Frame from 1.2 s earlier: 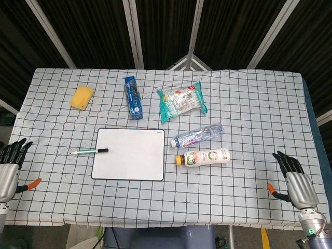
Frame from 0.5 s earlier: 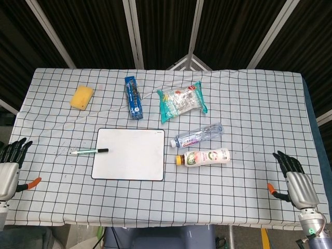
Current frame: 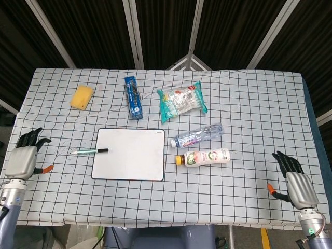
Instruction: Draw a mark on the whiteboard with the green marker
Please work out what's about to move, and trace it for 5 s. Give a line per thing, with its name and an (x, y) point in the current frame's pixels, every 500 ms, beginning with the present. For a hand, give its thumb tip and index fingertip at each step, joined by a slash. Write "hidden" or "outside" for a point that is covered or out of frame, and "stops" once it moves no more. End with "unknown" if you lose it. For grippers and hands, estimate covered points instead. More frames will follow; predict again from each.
green marker with black cap: (90, 151) (90, 151) (90, 151) (90, 151) (97, 147) (117, 144) (141, 148) (146, 150) (135, 143) (131, 139) (143, 147)
left robot hand: (53, 166)/(51, 141) (77, 157)/(77, 147) (89, 155)/(90, 147) (93, 153)/(93, 148) (100, 149)/(100, 144) (120, 146)/(119, 141) (142, 150)/(142, 145) (147, 152)/(147, 147) (136, 145)/(136, 140) (132, 141)/(132, 136) (144, 149)/(144, 144)

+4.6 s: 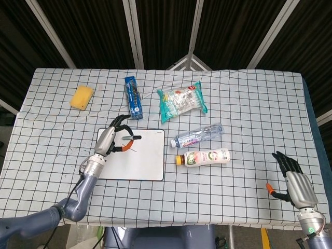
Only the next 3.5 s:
green marker with black cap: (131, 138) (145, 149) (149, 156) (137, 160) (121, 157) (99, 151) (90, 151) (92, 148)
left robot hand: (132, 140)/(132, 135) (146, 151)/(146, 146) (149, 158)/(150, 154) (137, 162)/(138, 158) (122, 160)/(122, 155) (102, 154)/(102, 149) (89, 155)/(88, 144) (83, 159)/(81, 133)

